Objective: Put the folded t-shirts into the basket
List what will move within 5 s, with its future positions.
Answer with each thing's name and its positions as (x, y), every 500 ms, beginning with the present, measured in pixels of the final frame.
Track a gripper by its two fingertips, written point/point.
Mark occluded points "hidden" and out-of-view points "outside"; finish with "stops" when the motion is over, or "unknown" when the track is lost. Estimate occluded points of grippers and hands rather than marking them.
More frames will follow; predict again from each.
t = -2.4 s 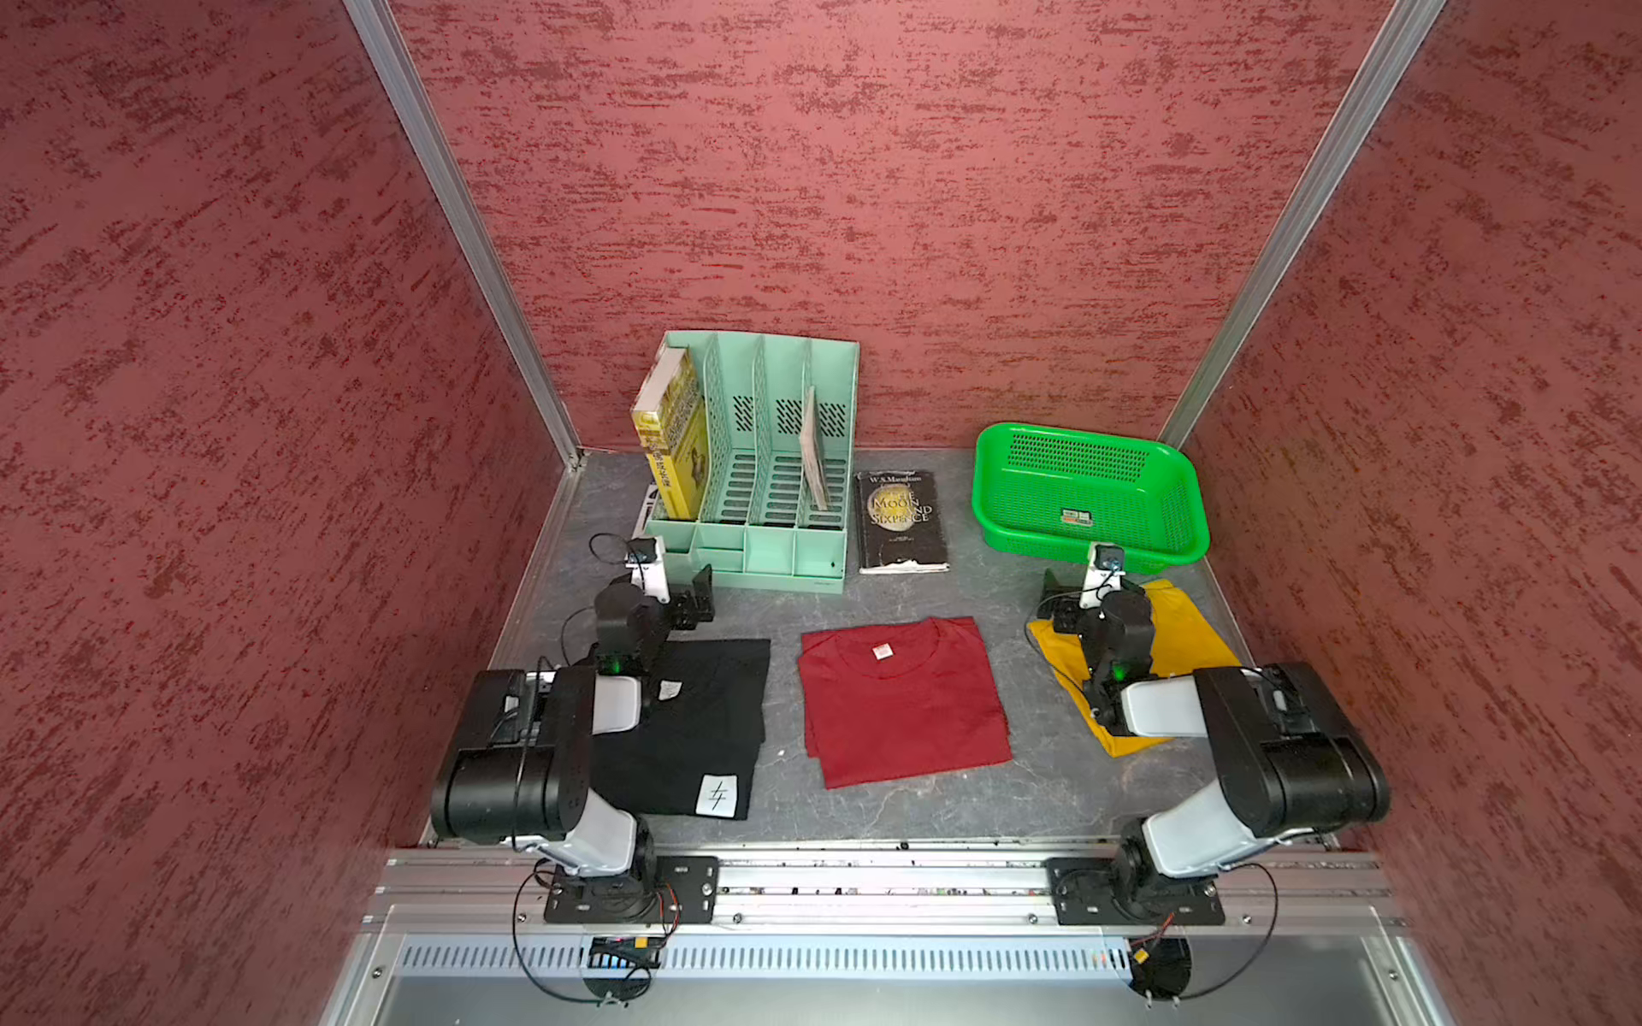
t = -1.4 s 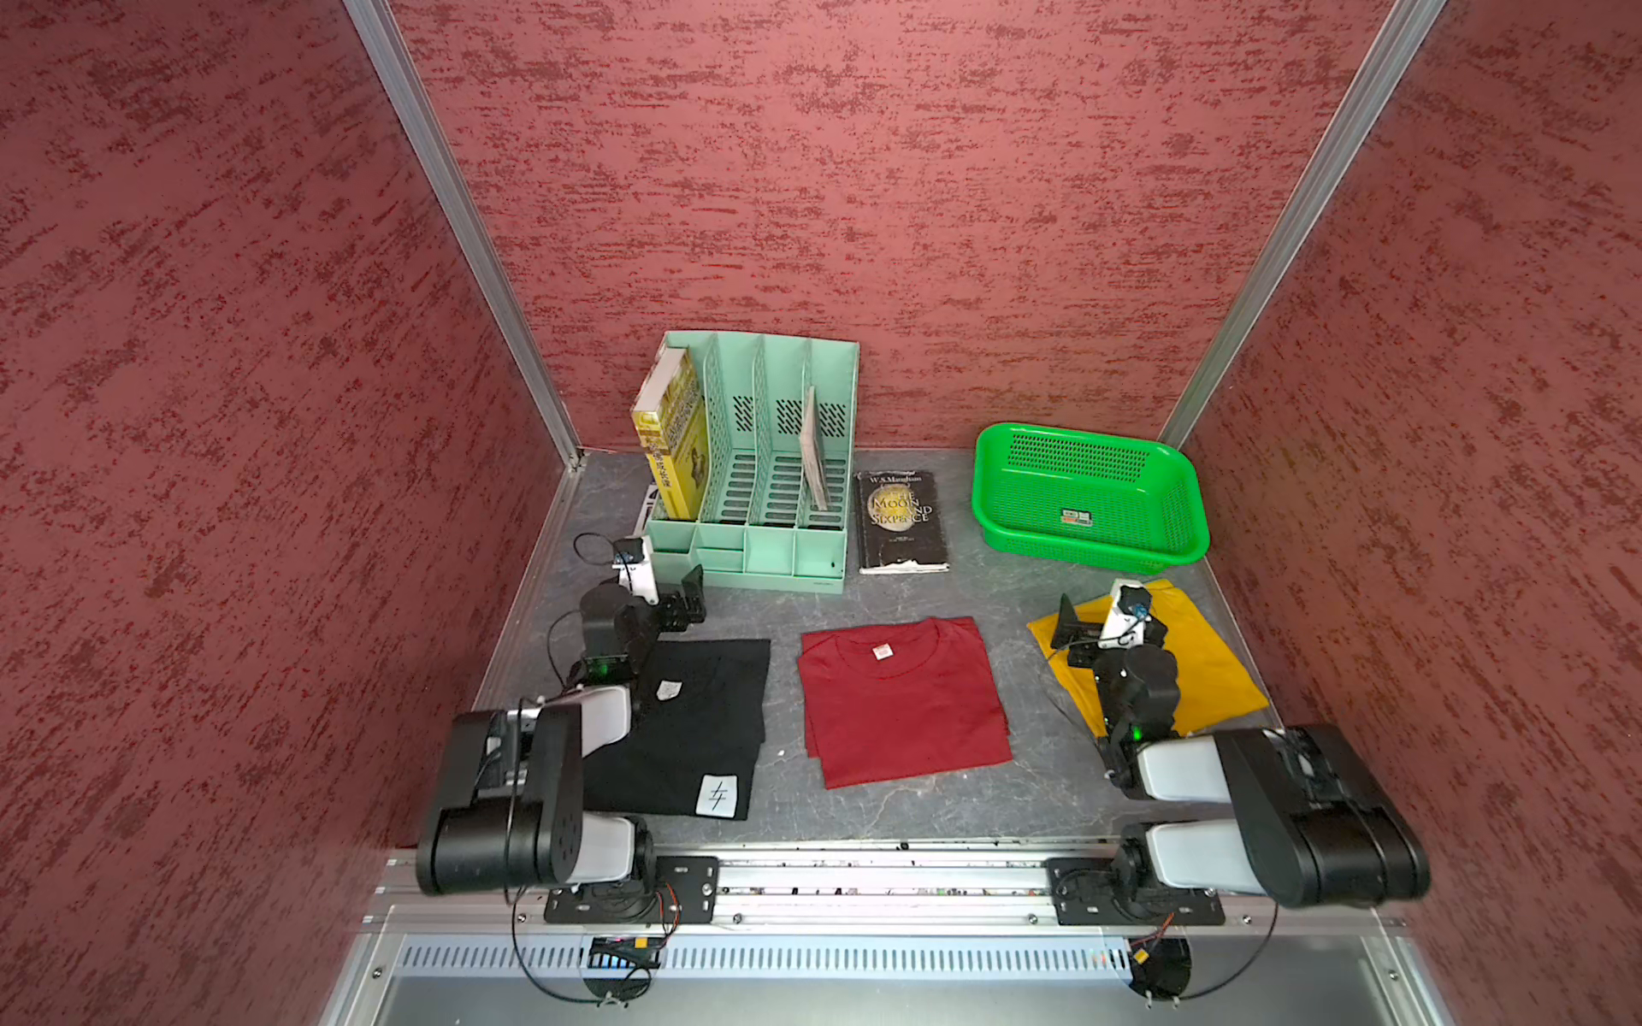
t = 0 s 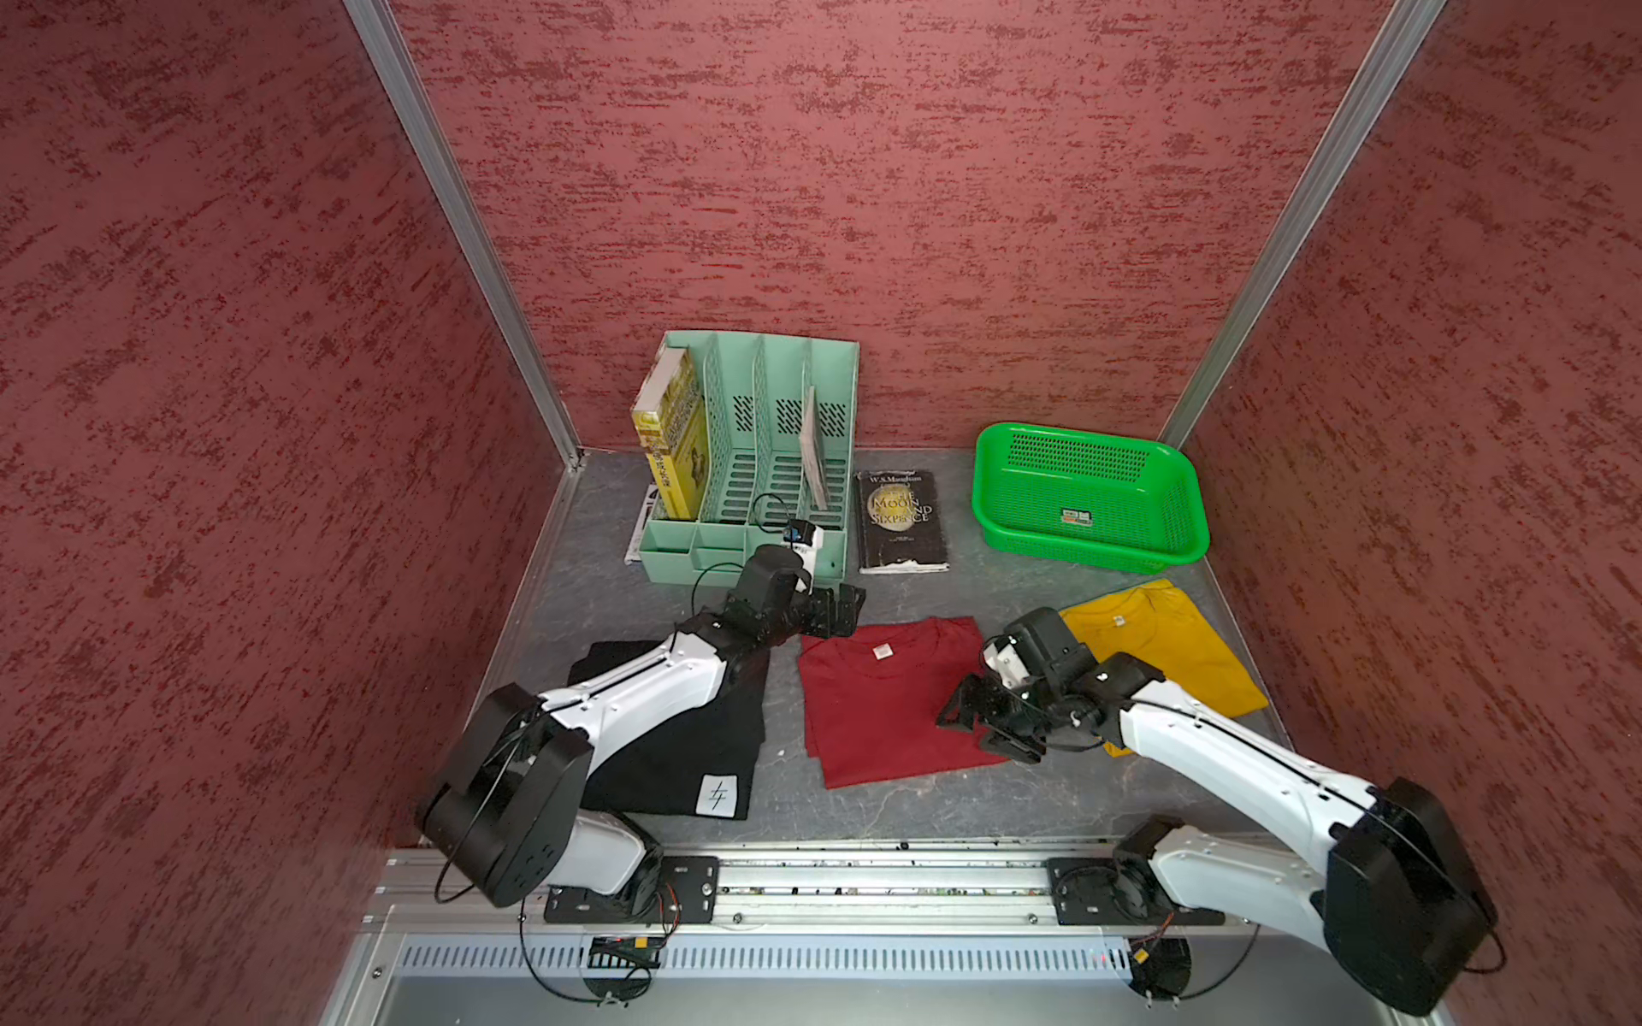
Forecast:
red folded t-shirt: (900, 698) (900, 698) (900, 698) (900, 696) (946, 707) (959, 711) (980, 719) (995, 729) (992, 719) (1027, 661) (1079, 598)
robot's left gripper: (806, 584)/(861, 594) (795, 609)/(847, 616) (815, 623)/(867, 637) (801, 620)/(855, 633) (825, 649)/(879, 666) (851, 662)/(888, 678) (903, 686)/(906, 689) (931, 696)/(933, 701) (925, 694)/(926, 699) (968, 637)/(970, 642) (1020, 550)/(1023, 555)
robot's right gripper: (935, 724)/(977, 747) (968, 746)/(992, 758) (1008, 725)/(1016, 730) (941, 741)/(945, 743) (1018, 731)/(1025, 734) (993, 629)/(1031, 644) (956, 616)/(999, 634) (943, 628)/(982, 641) (973, 631)/(975, 632) (1052, 571)/(1054, 573) (1148, 540)/(1150, 543)

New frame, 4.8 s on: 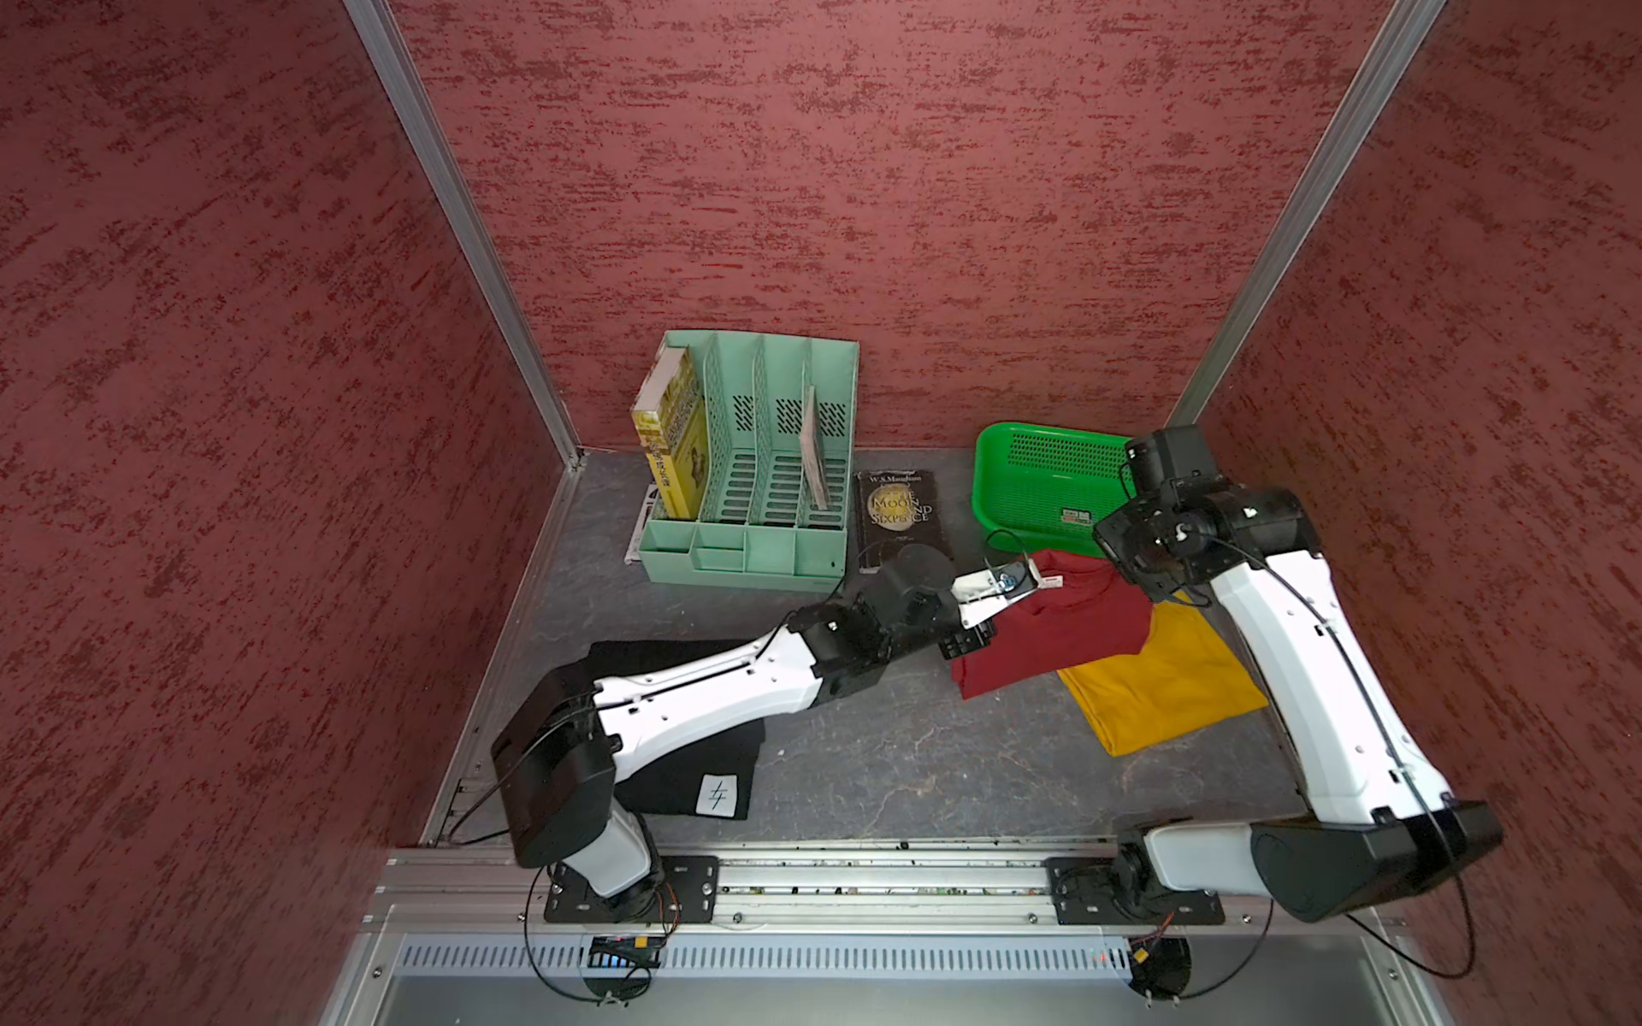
red folded t-shirt: (1054, 621) (1108, 573) (1095, 563) (1077, 553) (1076, 559) (1070, 582) (1058, 613) (1046, 637) (1044, 621) (1046, 603) (1043, 590)
green plastic basket: (1088, 495) (1088, 495) (1088, 495) (1088, 495) (1082, 489) (1068, 501) (1044, 535) (1028, 555) stops
robot's left gripper: (1001, 584)/(1003, 589) (1049, 529)/(1051, 533) (1058, 482)/(1061, 485) (1040, 492)/(1043, 495) (1034, 507)/(1037, 510) (1022, 550)/(1024, 554) (1011, 597)/(1014, 601) (1014, 628)/(1016, 633) (1000, 581)/(1003, 585) (979, 556)/(982, 560) (956, 557)/(959, 560)
robot's right gripper: (1119, 553)/(1122, 556) (1157, 521)/(1159, 524) (1175, 482)/(1176, 485) (1125, 513)/(1125, 516) (1101, 528)/(1101, 530) (1081, 566)/(1083, 568) (1060, 595)/(1063, 597) (1064, 603)/(1066, 605) (1111, 548)/(1112, 551) (1091, 517)/(1092, 520) (1057, 512)/(1059, 514)

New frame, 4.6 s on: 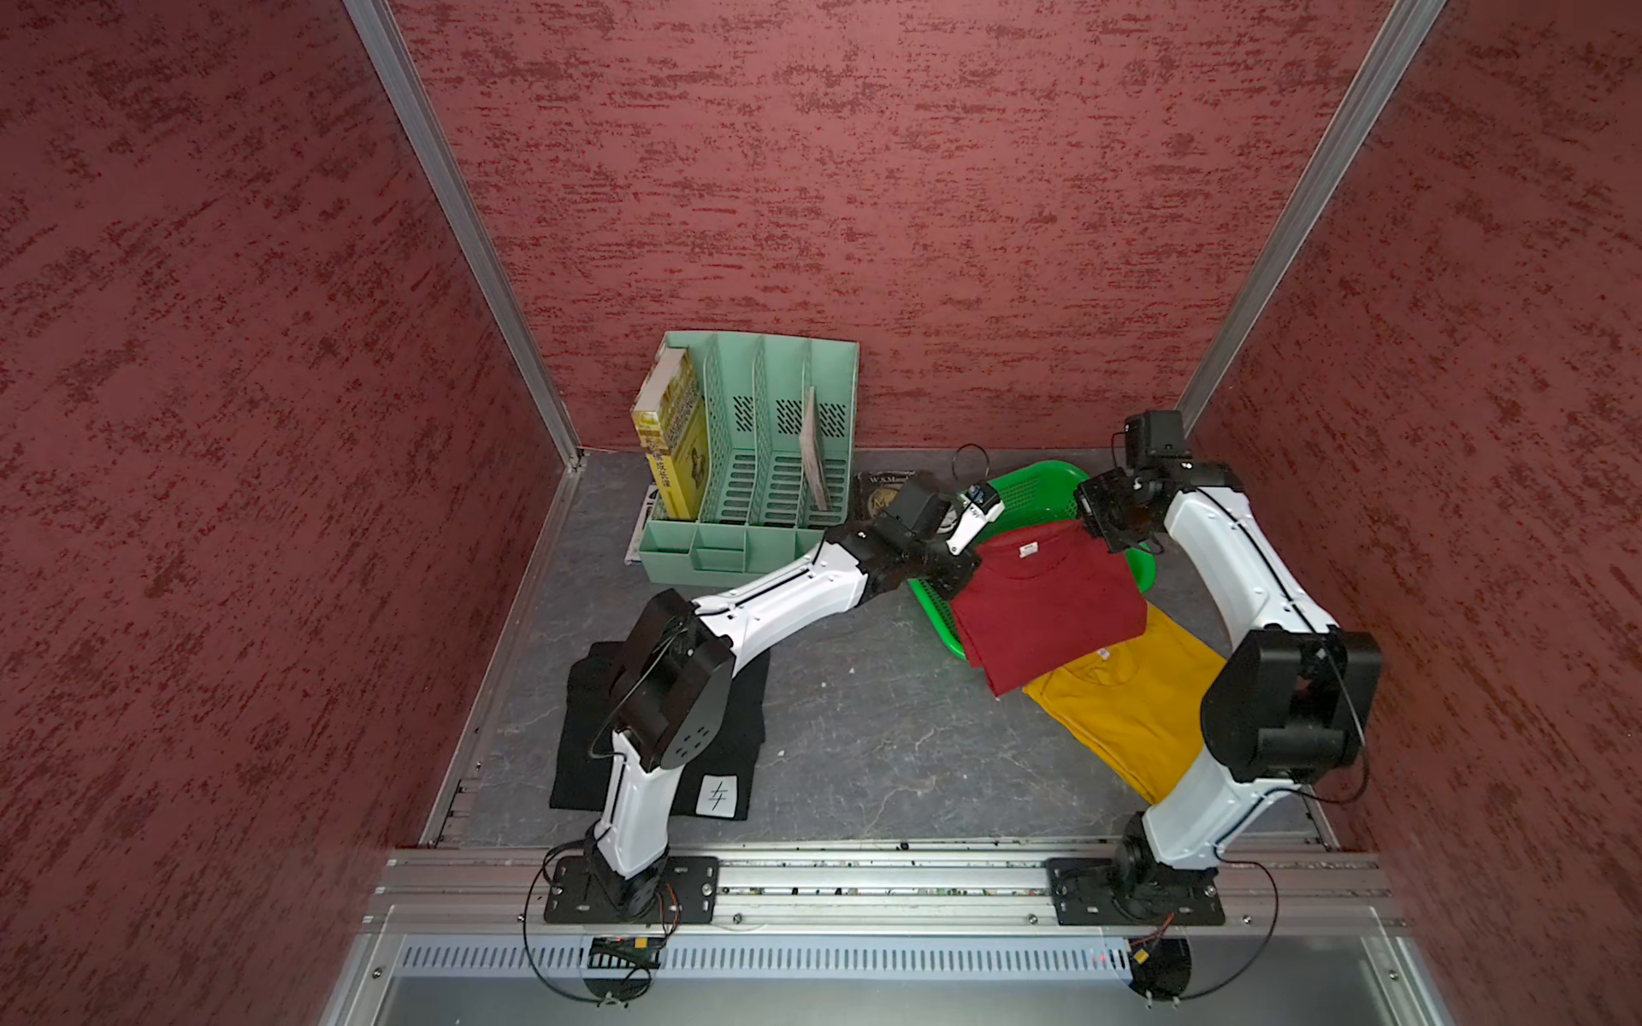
red folded t-shirt: (1047, 600) (1042, 587) (1031, 581) (1019, 575) (1008, 569) stops
robot's left gripper: (972, 556)/(976, 559) (953, 561)/(957, 563) (943, 550)/(946, 552) (937, 543)/(943, 546) (936, 536)/(944, 541) (934, 538)/(943, 544) (932, 540)/(952, 554) (937, 495)/(966, 515) (914, 534)/(955, 561) (893, 575)/(941, 614) (895, 638)/(944, 665)
robot's right gripper: (1083, 517)/(1085, 520) (1051, 512)/(1053, 514) (1036, 493)/(1037, 495) (1029, 498)/(1030, 501) (1033, 498)/(1034, 501) (1032, 505)/(1033, 507) (1028, 500)/(1036, 517) (1054, 465)/(1065, 488) (1089, 573)/(1107, 597) (1089, 712)/(1109, 730) (1049, 736)/(1061, 746)

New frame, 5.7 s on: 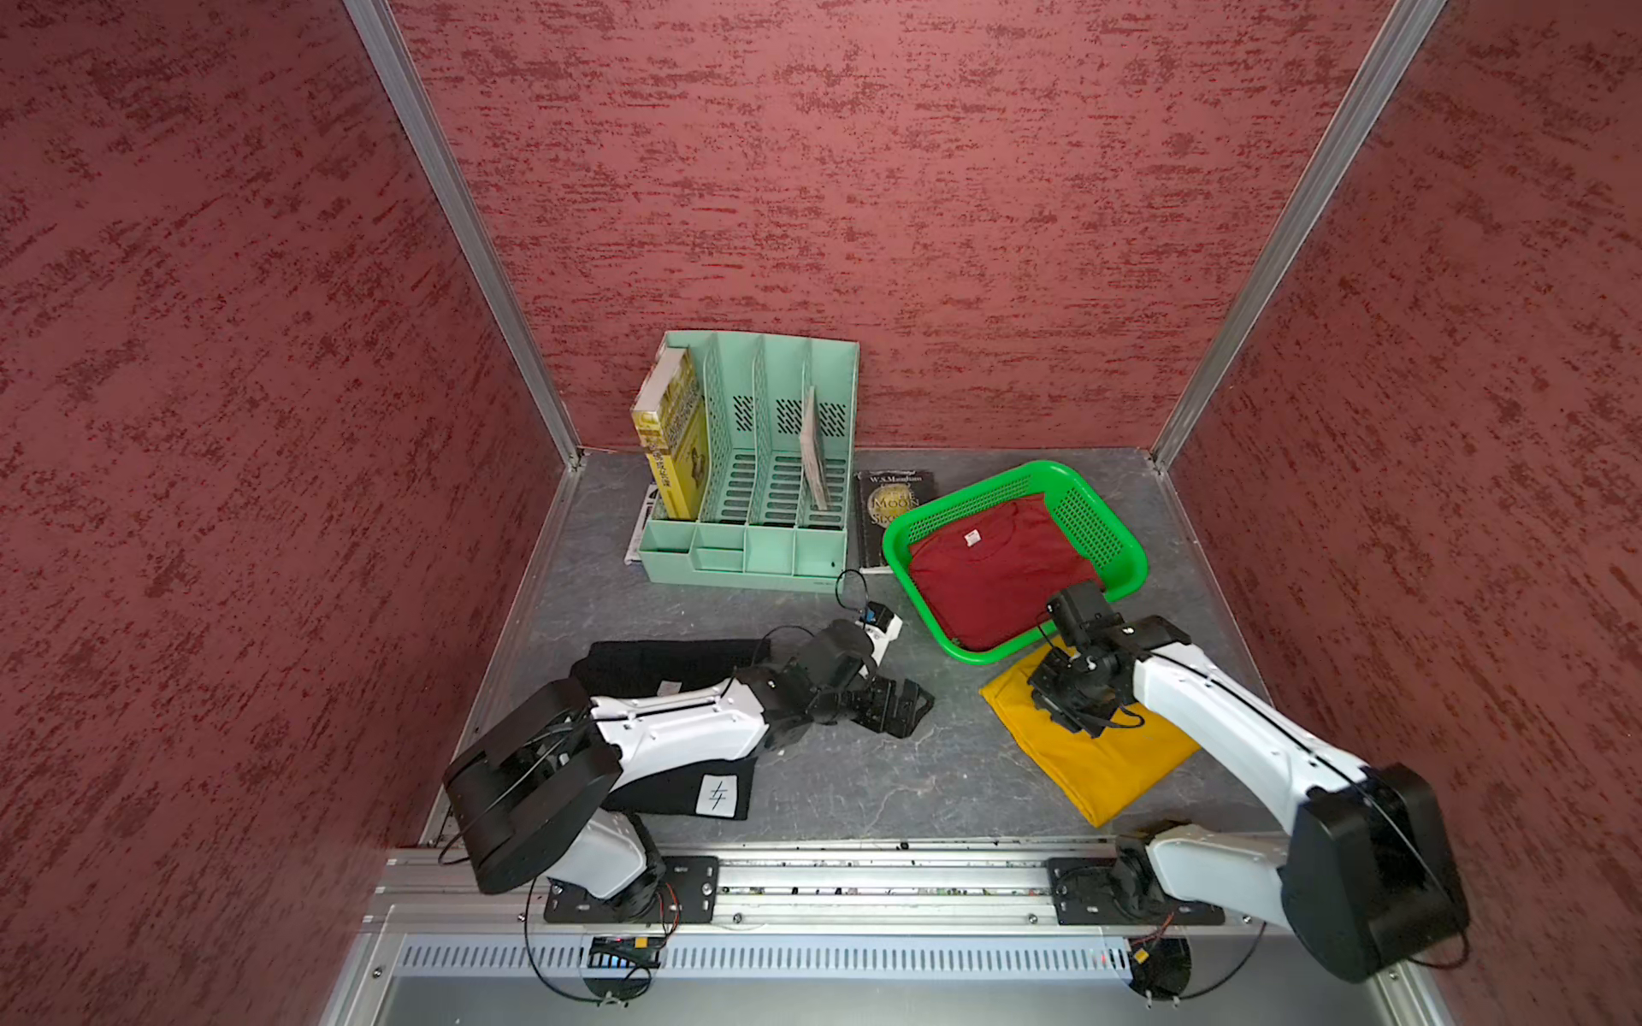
yellow folded t-shirt: (1096, 721) (1078, 733) (1054, 750) (1030, 768) (1005, 790) (957, 796) (936, 798) (926, 797) stops
robot's left gripper: (879, 681)/(932, 703) (900, 692)/(947, 719) (910, 716)/(941, 733) (922, 739)/(924, 740) (909, 771)/(911, 773) (856, 778)/(858, 779) (839, 781)/(841, 783) stops
robot's right gripper: (1037, 705)/(1049, 716) (990, 752)/(998, 757) (948, 783)/(957, 788) (975, 713)/(995, 727) (953, 705)/(991, 725) (910, 699)/(948, 719) (874, 682)/(913, 703) (901, 680)/(938, 695) (992, 686)/(1030, 704) (949, 658)/(995, 670) (928, 622)/(966, 611)

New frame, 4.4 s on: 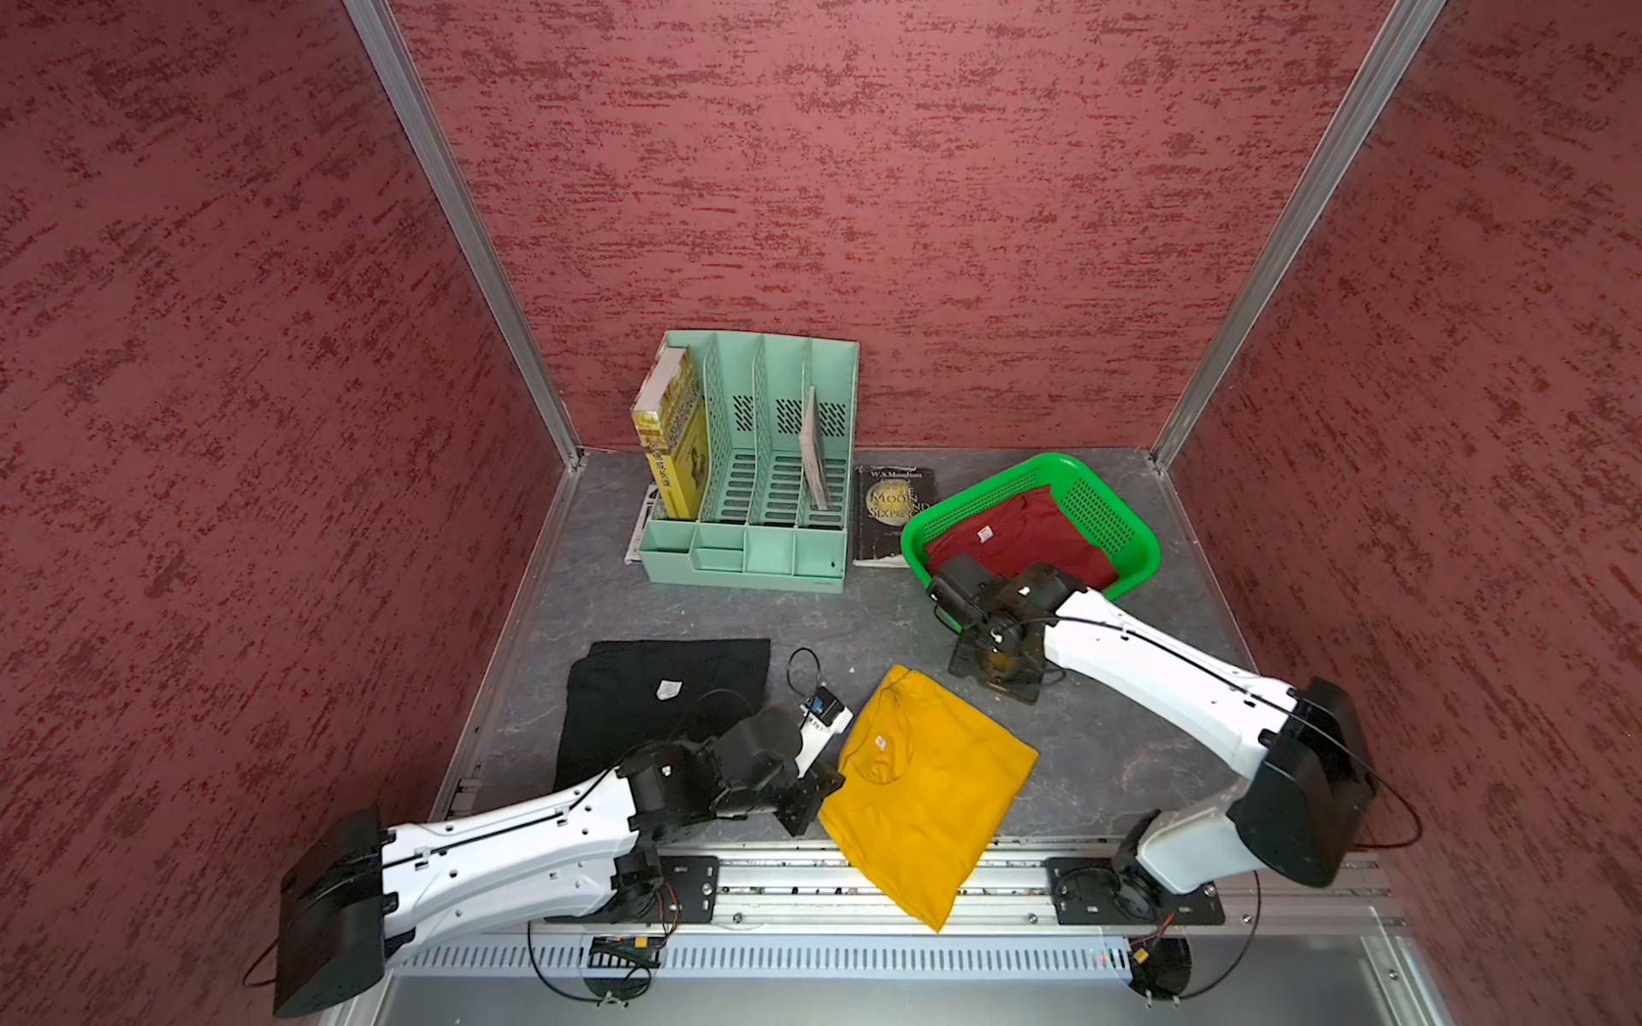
red folded t-shirt: (1021, 559) (1021, 563) (1060, 594) (1074, 611) (1063, 610) stops
yellow folded t-shirt: (926, 793) (924, 791) (924, 790) (924, 790) (924, 790) (924, 790) (921, 788) (917, 780) (930, 778) (1000, 752) (1075, 688)
green plastic basket: (1029, 551) (1029, 553) (1075, 583) (1097, 601) (1087, 600) stops
robot's left gripper: (839, 780)/(841, 782) (835, 776)/(838, 778) (833, 774)/(836, 776) (834, 774)/(836, 776) (835, 775)/(837, 778) (836, 776)/(838, 778) (835, 776)/(837, 778) (837, 776)/(839, 779) (884, 783)/(886, 786) (973, 774)/(974, 779) (1022, 645)/(1023, 648)
robot's right gripper: (967, 671)/(1011, 687) (924, 619)/(964, 609) (959, 637)/(969, 634) (986, 676)/(995, 672) (927, 637)/(979, 622) (872, 670)/(925, 684) (868, 687)/(915, 700) (892, 685)/(895, 686) (954, 667)/(958, 669) (1051, 650)/(1054, 653) (1163, 613)/(1166, 617)

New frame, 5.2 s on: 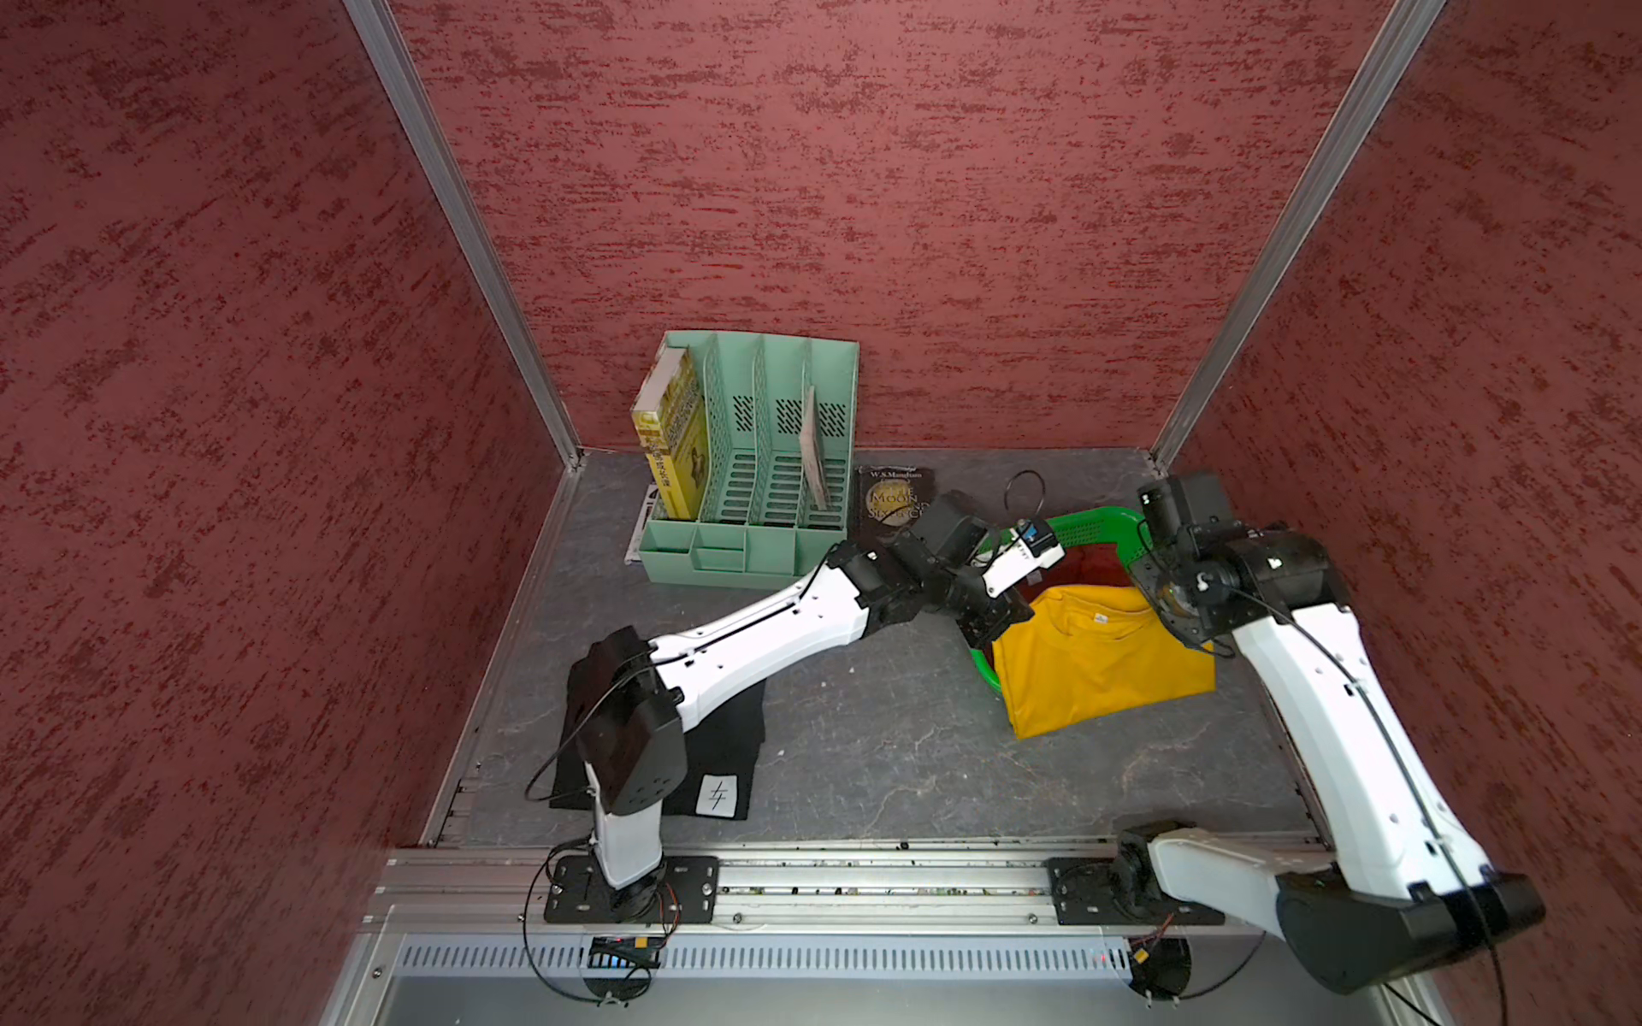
red folded t-shirt: (1062, 605) (1062, 610) (1062, 610) (1062, 610) (1058, 610) (1047, 610) (1029, 613) stops
yellow folded t-shirt: (1098, 657) (1101, 639) (1089, 626) (1077, 613) (1071, 613) (1059, 615) (1039, 614) (1025, 616) stops
black folded t-shirt: (662, 726) (662, 726) (662, 726) (662, 726) (662, 726) (662, 726) (662, 726) (663, 726) (667, 726) (731, 736) (744, 732)
green plastic basket: (1083, 598) (1083, 600) (1083, 600) (1083, 600) (1077, 600) (1065, 602) (1045, 607) (1031, 610) stops
robot's left gripper: (1028, 612)/(1030, 615) (1008, 586)/(1010, 588) (996, 579)/(998, 581) (988, 563)/(1005, 591) (977, 523)/(1005, 563) (815, 567)/(879, 590) (683, 654)/(744, 629) (610, 688)/(652, 628) (580, 716)/(607, 647) (600, 702)/(635, 638) (627, 715)/(668, 657)
robot's right gripper: (1169, 591)/(1172, 595) (1130, 555)/(1132, 558) (1112, 547)/(1114, 550) (1105, 542)/(1121, 567) (1107, 538)/(1140, 572) (962, 629)/(1000, 638) (883, 647)/(920, 647) (793, 691)/(834, 678) (719, 778)/(757, 763) (836, 738)/(848, 734) (805, 674)/(832, 665)

